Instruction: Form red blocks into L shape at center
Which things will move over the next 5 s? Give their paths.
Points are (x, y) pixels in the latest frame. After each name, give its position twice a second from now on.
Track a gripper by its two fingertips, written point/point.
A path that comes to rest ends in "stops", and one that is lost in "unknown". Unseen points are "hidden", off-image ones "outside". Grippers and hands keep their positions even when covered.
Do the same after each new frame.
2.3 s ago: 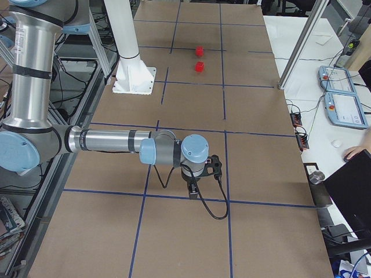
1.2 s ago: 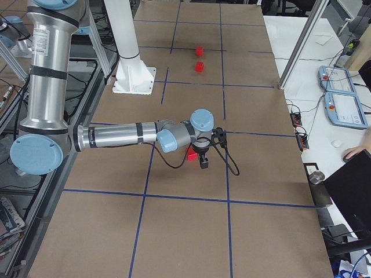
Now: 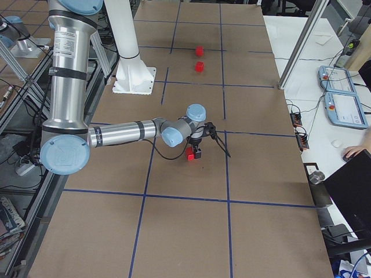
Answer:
red cube: (191, 153) (191, 153) (193, 145) (199, 118) (206, 90) (203, 85) (200, 80) (198, 80) stops
robot's right gripper: (190, 145)/(195, 159) (188, 150)/(192, 162) (190, 148)/(193, 156) (201, 117)/(203, 124) (203, 88)/(204, 94) (199, 78)/(198, 83) (197, 79)/(197, 84) (197, 80)/(196, 85) (196, 81)/(196, 85) (196, 80)/(195, 86) (196, 76)/(196, 84)

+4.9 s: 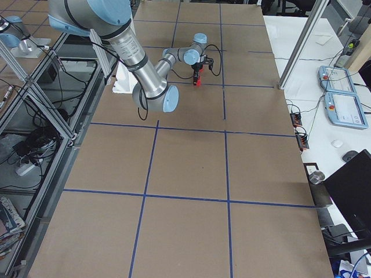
robot's left gripper: outside/(200, 3) outside/(200, 3) outside/(201, 5) outside/(206, 4) (217, 0)/(214, 5) (215, 16)/(211, 20) (204, 42)/(201, 46) (201, 57)/(198, 63) (201, 61)/(199, 68) (203, 66)/(201, 73) (203, 68)/(201, 74)
robot's right gripper: (196, 79)/(195, 85) (205, 70)/(205, 79) (223, 79)/(224, 90) (229, 112)/(234, 126) (205, 157)/(212, 174) (182, 175)/(186, 195) stops

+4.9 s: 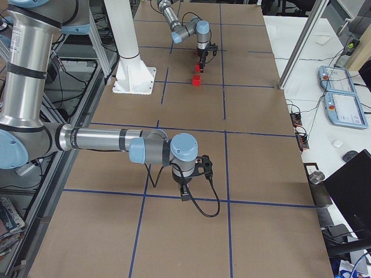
red cube: (199, 67) (203, 69) (207, 72) (209, 75) (207, 78) (205, 81) stops
robot's left gripper: (203, 68)/(202, 74) (203, 69)/(202, 73) (208, 68)/(208, 73) (213, 77)/(214, 82) (209, 82)/(211, 87) (207, 83)/(209, 88) stops

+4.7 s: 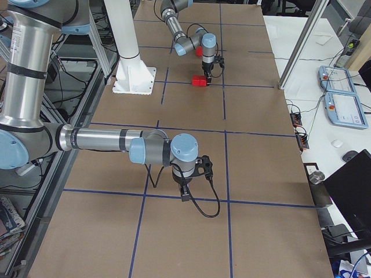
robot's left gripper: (206, 82)/(207, 87) (206, 82)/(207, 87) (206, 82)/(207, 87) (206, 82)/(207, 87) (206, 82)/(207, 87) (206, 82)/(207, 87) (206, 82)/(207, 87) (207, 78)/(208, 85) (210, 61)/(212, 69) (209, 44)/(210, 52) (207, 42)/(207, 50)

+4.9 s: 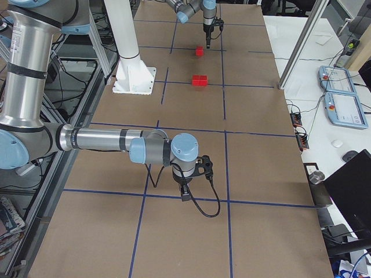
red cube: (199, 51) (199, 51) (199, 51) (199, 51) (199, 51) (200, 51) (202, 50) (202, 59) (203, 68) (204, 74) (204, 75)
robot's left gripper: (208, 42)/(207, 50) (206, 43)/(206, 50) (205, 45)/(204, 52) (203, 48)/(202, 55) (202, 49)/(201, 56) (200, 53)/(200, 57) (203, 51)/(207, 55) (202, 58)/(209, 59) (199, 71)/(207, 71) (200, 77)/(207, 77) (199, 77)/(207, 78)

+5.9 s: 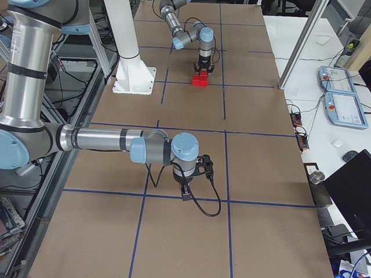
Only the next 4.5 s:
robot's left gripper: (199, 78)/(206, 78) (198, 77)/(208, 78) (197, 73)/(209, 75) (195, 56)/(206, 60) (201, 37)/(207, 43) (211, 14)/(211, 20) outside/(207, 1) outside stops

